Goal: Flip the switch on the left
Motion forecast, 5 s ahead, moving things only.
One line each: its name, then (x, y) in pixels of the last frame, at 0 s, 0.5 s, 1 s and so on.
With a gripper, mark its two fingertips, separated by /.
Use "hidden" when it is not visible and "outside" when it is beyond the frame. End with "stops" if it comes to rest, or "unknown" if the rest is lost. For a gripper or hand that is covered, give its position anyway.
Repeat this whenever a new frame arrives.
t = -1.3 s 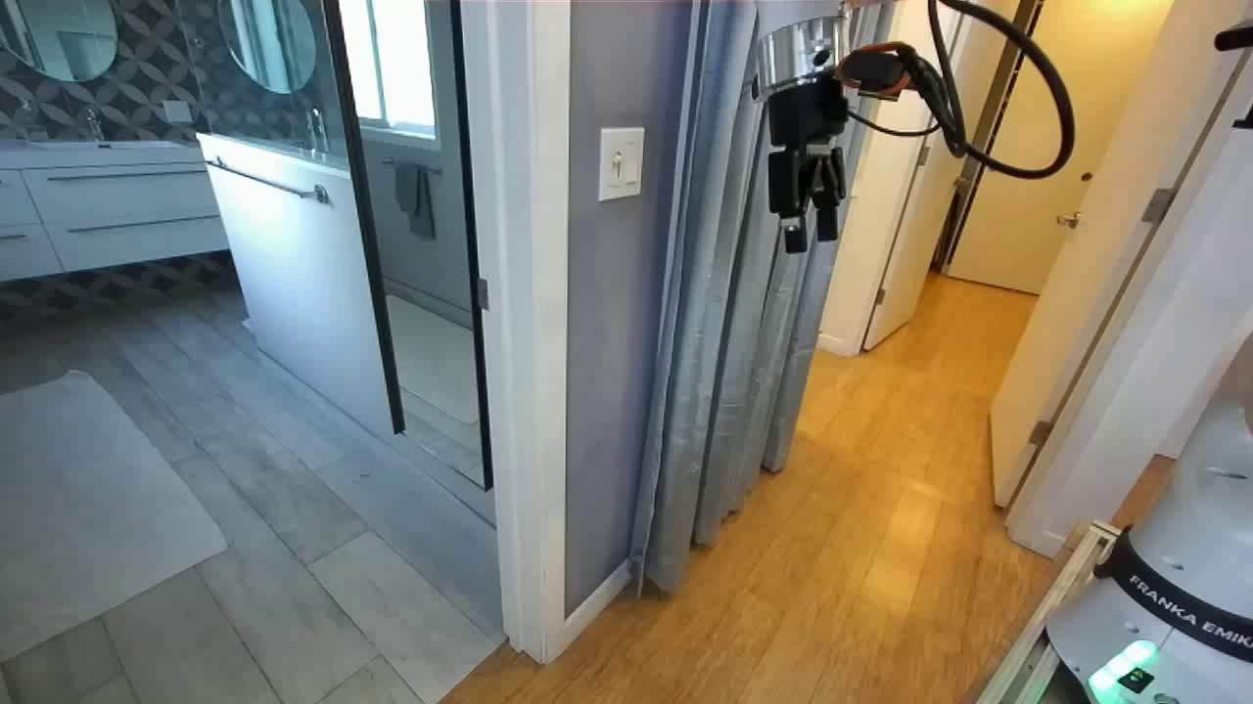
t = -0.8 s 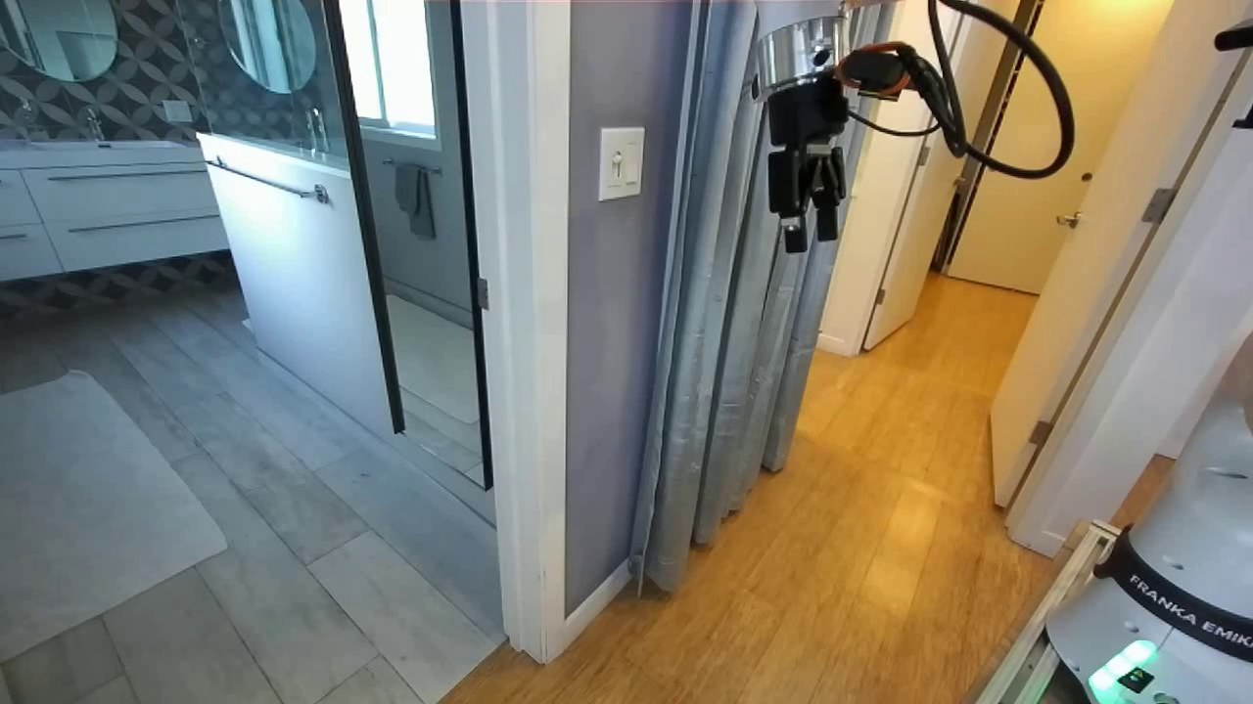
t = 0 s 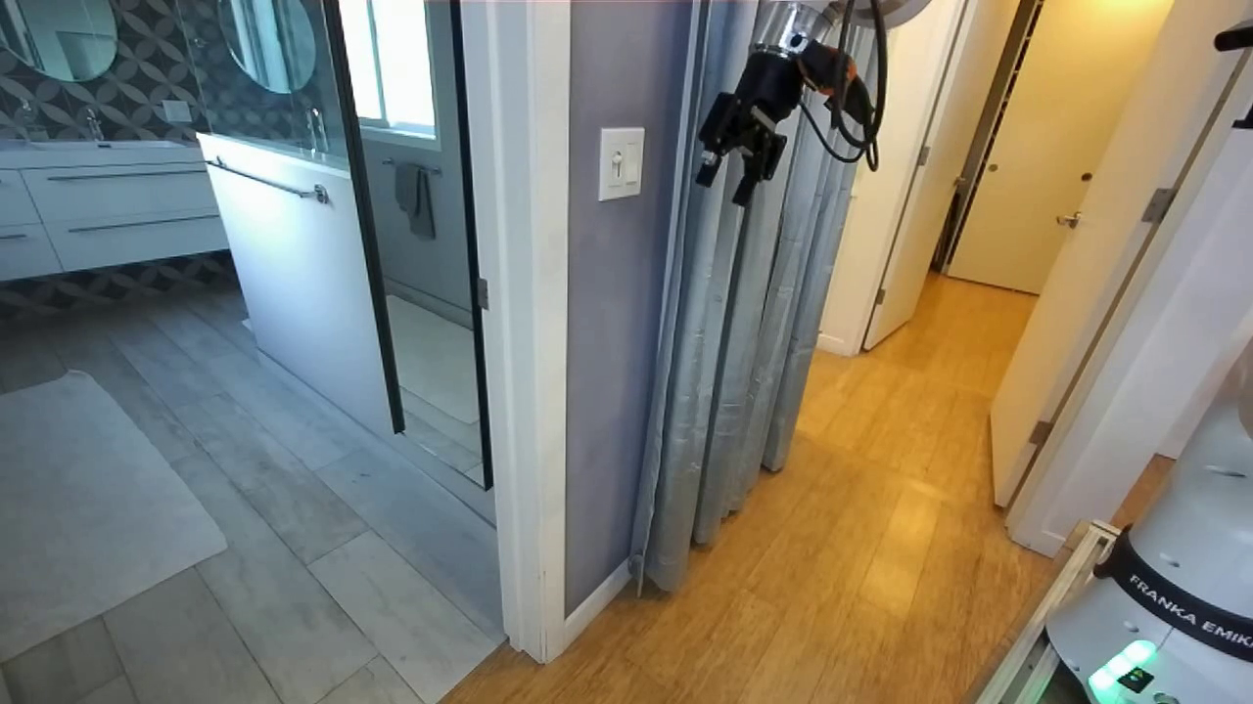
gripper: (740, 204)/(706, 187) (684, 173)/(668, 148) (660, 135)/(659, 129) (651, 143)/(651, 143) (648, 144)/(648, 144) (635, 148)/(635, 147) (626, 153)/(626, 153) stops

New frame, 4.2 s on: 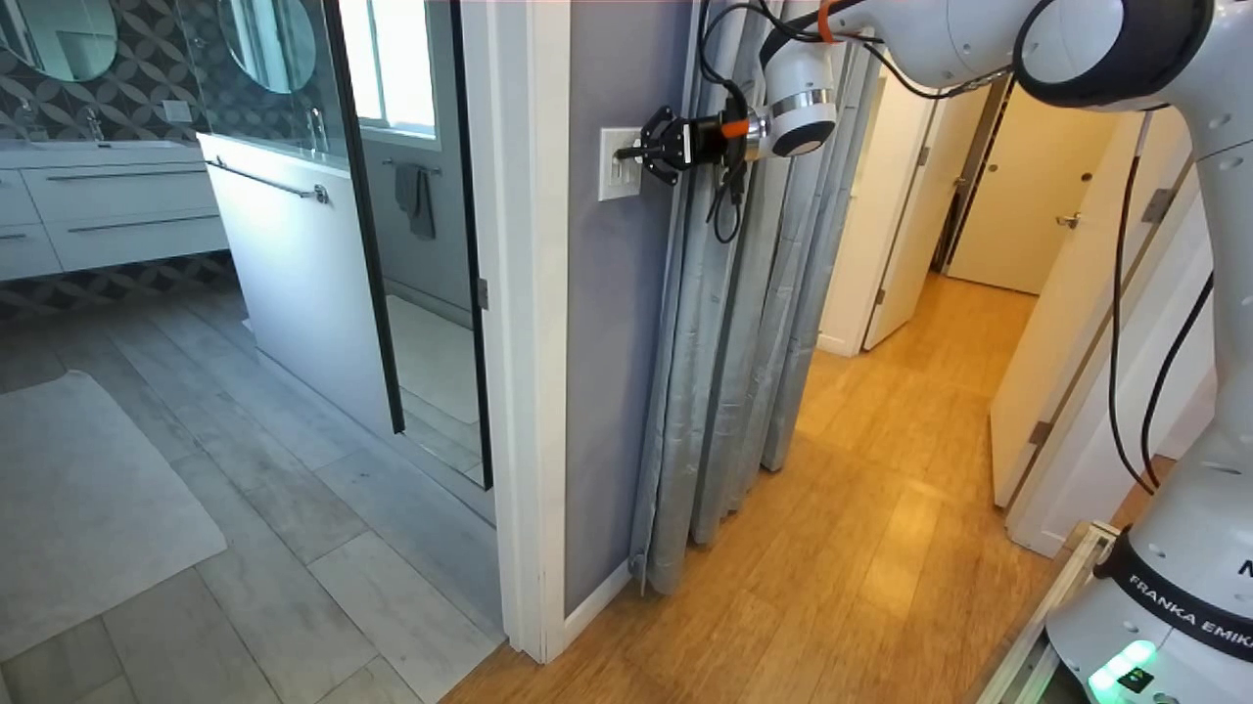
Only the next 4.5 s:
gripper: (619, 158)/(618, 157) (619, 158)/(618, 157) (619, 158)/(619, 158) (619, 159)/(619, 158) (619, 160)/(619, 160) (618, 172)/(617, 171) (616, 168)/(616, 167) (626, 173)/(623, 163) (680, 175)/(661, 140) (736, 150)/(709, 106)

